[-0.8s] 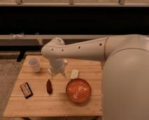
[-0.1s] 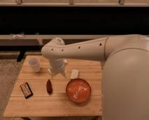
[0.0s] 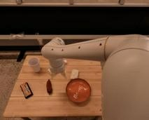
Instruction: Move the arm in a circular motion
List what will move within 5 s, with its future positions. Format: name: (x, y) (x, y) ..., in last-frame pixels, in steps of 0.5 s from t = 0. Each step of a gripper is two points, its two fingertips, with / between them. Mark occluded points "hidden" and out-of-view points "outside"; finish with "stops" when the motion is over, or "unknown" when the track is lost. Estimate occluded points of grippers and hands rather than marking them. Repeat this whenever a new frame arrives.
robot's right gripper: (52, 79)/(67, 78) (52, 79)/(67, 78) (52, 79)/(67, 78) (52, 80)/(67, 78) (59, 86)/(75, 87) (76, 84)/(92, 86) (82, 71)/(96, 73) (73, 62)/(86, 63) (59, 58)/(72, 58) (42, 63)/(55, 59) (30, 73)/(44, 67)

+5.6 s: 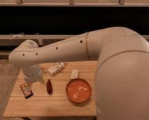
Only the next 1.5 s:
robot's right gripper: (29, 91)/(46, 84) (47, 96)/(65, 93) (71, 95)/(88, 96) (90, 84)/(105, 88)

